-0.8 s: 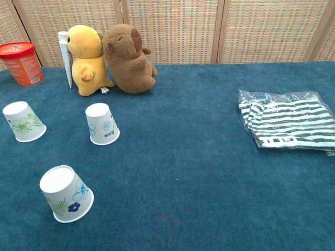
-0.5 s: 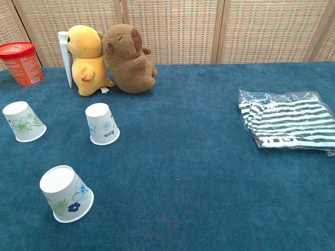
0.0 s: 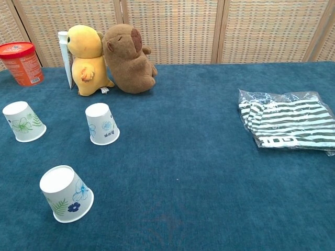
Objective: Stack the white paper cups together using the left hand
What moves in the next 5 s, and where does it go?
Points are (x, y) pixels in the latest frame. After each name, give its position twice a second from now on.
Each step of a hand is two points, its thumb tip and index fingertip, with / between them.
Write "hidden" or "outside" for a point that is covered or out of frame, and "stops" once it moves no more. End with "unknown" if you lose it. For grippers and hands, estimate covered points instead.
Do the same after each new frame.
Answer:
white paper cup with blue flowers and green fern: (67, 194) (67, 194) (67, 194) (67, 194) (67, 194) (67, 192) (68, 167) (79, 111) (94, 96) (100, 116) (100, 121)
left robot hand: outside outside (9, 186)/(40, 134) (24, 191)/(59, 141) (42, 195)/(76, 149) (51, 197)/(77, 160) (56, 174)/(76, 145) (69, 115)/(85, 90) (87, 98)/(100, 77) (90, 108)/(110, 75) (59, 97)/(85, 51)

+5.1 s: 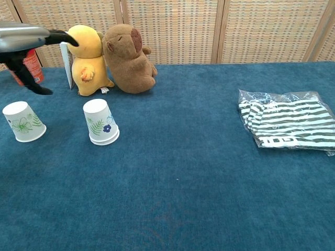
white paper cup with green flower: (25, 122) (25, 122) (25, 122) (25, 122) (25, 122) (40, 100) (66, 81) (81, 86) (88, 99) (99, 117) (99, 117)
left robot hand: (52, 93)/(78, 45) outside (0, 120)/(10, 94) (4, 121)/(16, 98) (10, 122)/(22, 102) (25, 100)/(35, 78) (50, 81)/(61, 56) (66, 85)/(78, 62) (75, 98)/(86, 76) (74, 101)/(96, 56) (42, 116)/(64, 55)

